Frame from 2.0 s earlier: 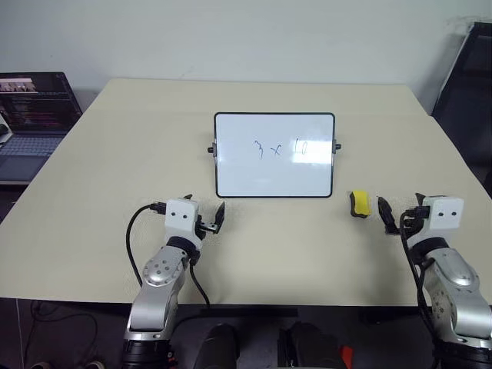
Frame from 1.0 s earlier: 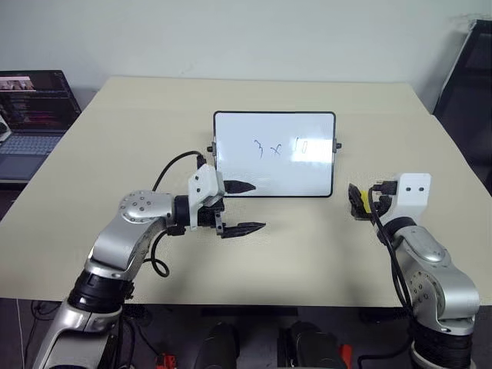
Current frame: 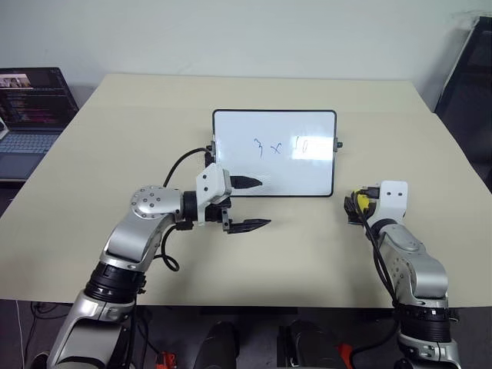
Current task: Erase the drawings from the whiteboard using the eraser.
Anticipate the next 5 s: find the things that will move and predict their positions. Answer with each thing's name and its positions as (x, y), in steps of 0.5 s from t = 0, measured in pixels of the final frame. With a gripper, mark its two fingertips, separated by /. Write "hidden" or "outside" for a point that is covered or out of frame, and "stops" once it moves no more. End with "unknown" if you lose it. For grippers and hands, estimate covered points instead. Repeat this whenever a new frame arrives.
yellow and black eraser: (360, 204) (361, 203) (354, 189) (315, 157) (297, 136) (303, 148) (309, 142) (309, 160) (310, 148) (311, 149) (309, 171)
left gripper: (263, 183)/(271, 221) (264, 181)/(273, 218) (256, 171)/(271, 203) (244, 154)/(267, 180) (241, 147)/(267, 172) (241, 148)/(268, 172) (244, 155)/(272, 179) (247, 159)/(274, 184) (246, 162)/(273, 186) (225, 164)/(254, 184) (201, 163)/(230, 181)
right gripper: (345, 197)/(378, 195) (350, 193)/(370, 192) (340, 181)/(359, 181) (298, 154)/(317, 150) (285, 137)/(302, 130) (294, 150)/(309, 142) (300, 144)/(314, 136) (300, 163)/(314, 154) (300, 151)/(315, 142) (297, 145)/(315, 141) (293, 167)/(311, 162)

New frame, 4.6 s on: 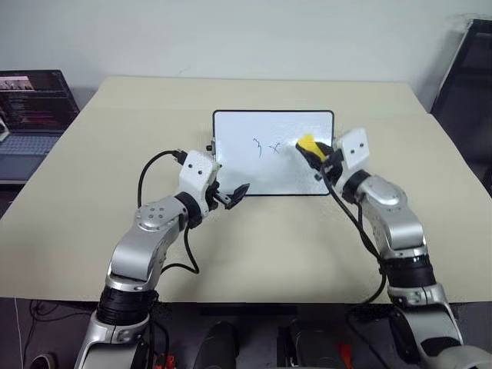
yellow and black eraser: (311, 149) (309, 177) (291, 160) (274, 144) (284, 145) (281, 148) (271, 147) (274, 150) (279, 164) (293, 162) (293, 167)
left gripper: (220, 165)/(250, 184) (197, 163)/(225, 180) (208, 158)/(236, 175) (218, 152)/(247, 170) (225, 153)/(254, 172) (231, 156)/(259, 176) (232, 159)/(260, 179) (233, 160)/(261, 179) (233, 161)/(260, 181) (211, 163)/(241, 179) (205, 162)/(236, 175)
right gripper: (296, 145)/(314, 141) (292, 173)/(311, 168) (278, 160)/(295, 153) (263, 147)/(279, 138) (274, 148)/(290, 140) (273, 151)/(288, 142) (263, 151)/(277, 141) (265, 154)/(279, 144) (270, 168)/(284, 158) (278, 162)/(296, 155) (276, 165)/(295, 160)

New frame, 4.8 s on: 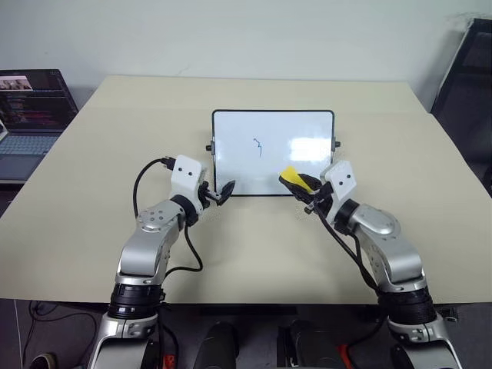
yellow and black eraser: (296, 181) (288, 148) (261, 135) (258, 136) (263, 145) (268, 156) (265, 154) (266, 160) (267, 165) (284, 163) (329, 182)
left gripper: (204, 168)/(235, 180) (207, 153)/(238, 167) (212, 152)/(242, 168) (217, 152)/(246, 168) (221, 151)/(250, 168) (220, 154)/(249, 172) (219, 157)/(247, 176) (219, 159)/(247, 177) (219, 160)/(247, 178) (224, 162)/(251, 181) (254, 169)/(275, 195)
right gripper: (279, 178)/(298, 173) (271, 145)/(291, 140) (250, 136)/(267, 128) (248, 138)/(263, 129) (254, 149)/(269, 140) (260, 160)/(275, 150) (257, 157)/(271, 148) (258, 163)/(271, 153) (258, 170)/(272, 159) (273, 165)/(289, 156) (316, 182)/(335, 177)

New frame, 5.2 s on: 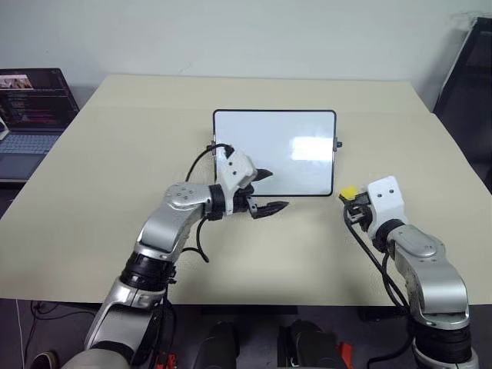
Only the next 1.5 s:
yellow and black eraser: (352, 197) (367, 201) (372, 203) (373, 204)
left gripper: (273, 174)/(289, 203) (309, 181)/(316, 218) (314, 183)/(320, 221) (254, 184)/(273, 210)
right gripper: (339, 196)/(359, 192) (356, 192)/(374, 191) (353, 192)/(389, 191) (341, 192)/(378, 189)

